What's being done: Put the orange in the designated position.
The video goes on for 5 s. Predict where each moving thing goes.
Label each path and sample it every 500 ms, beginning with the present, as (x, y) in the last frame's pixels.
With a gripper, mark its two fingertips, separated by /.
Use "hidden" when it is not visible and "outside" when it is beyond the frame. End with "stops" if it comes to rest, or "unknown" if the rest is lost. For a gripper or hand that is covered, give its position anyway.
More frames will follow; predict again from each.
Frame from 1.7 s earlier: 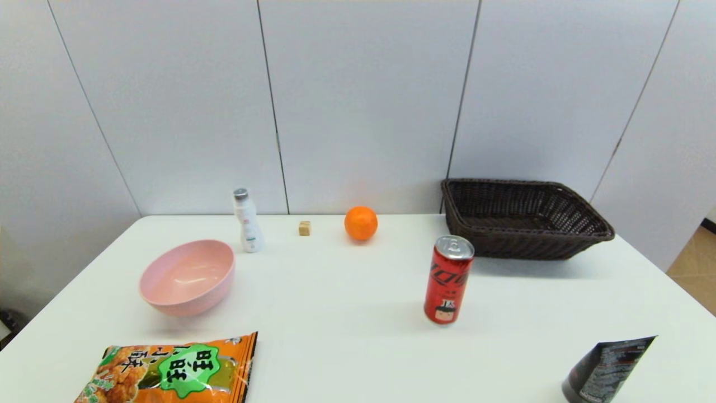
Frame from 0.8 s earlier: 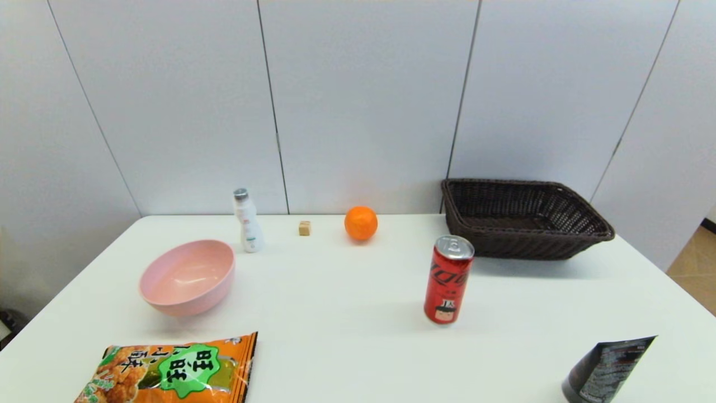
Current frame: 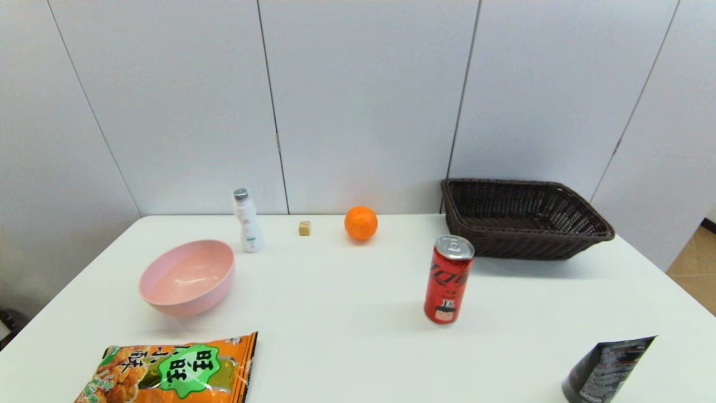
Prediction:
robot's left gripper: outside outside outside outside/(55, 73) (169, 101)/(234, 111) (259, 143)/(313, 149) (288, 168)/(338, 176) (307, 176)/(356, 178) (319, 205)/(366, 209) (332, 201)/(377, 204) (343, 200)/(384, 204)

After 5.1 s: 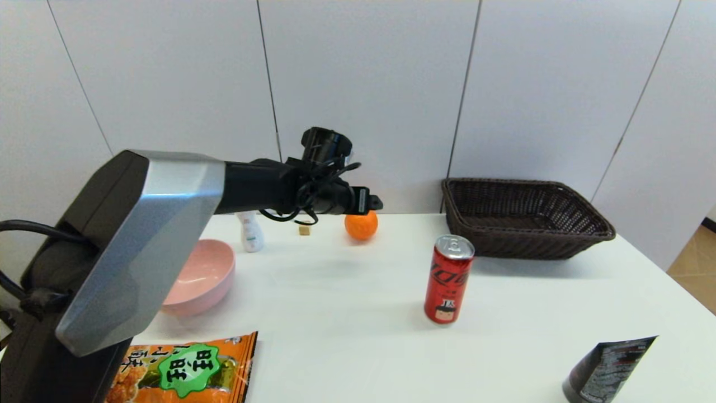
orange: (360, 223) (360, 223) (360, 223) (360, 223) (364, 219) (380, 210) (403, 209) (404, 223) (404, 230) (413, 232) (417, 234)
robot's left gripper: (343, 202)/(383, 206) (343, 215)/(381, 220) (343, 221)/(381, 226) (349, 222)/(379, 226) (355, 220)/(381, 223) (367, 210)/(395, 214) (395, 206)/(424, 211) (395, 229)/(423, 236) (394, 231)/(421, 239) (405, 232)/(432, 240) (408, 233)/(435, 241)

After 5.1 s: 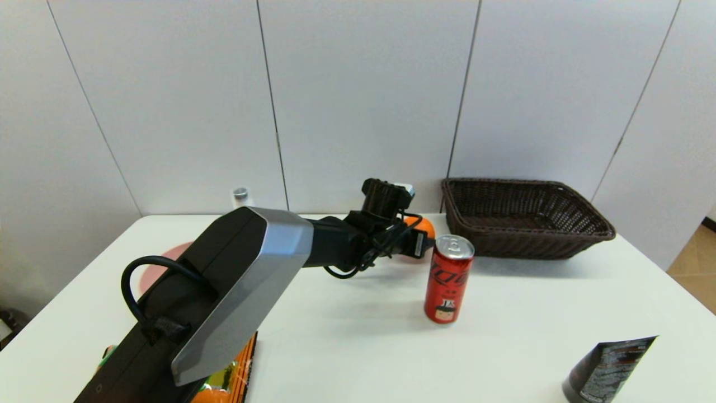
robot's left gripper: (408, 234)/(436, 242) (410, 236)/(438, 245) (411, 237)/(438, 247) (407, 236)/(442, 248) (406, 227)/(445, 240) (403, 207)/(446, 219) (380, 167)/(430, 175) (279, 111)/(338, 110) (92, 112)/(160, 104) outside/(26, 202) outside

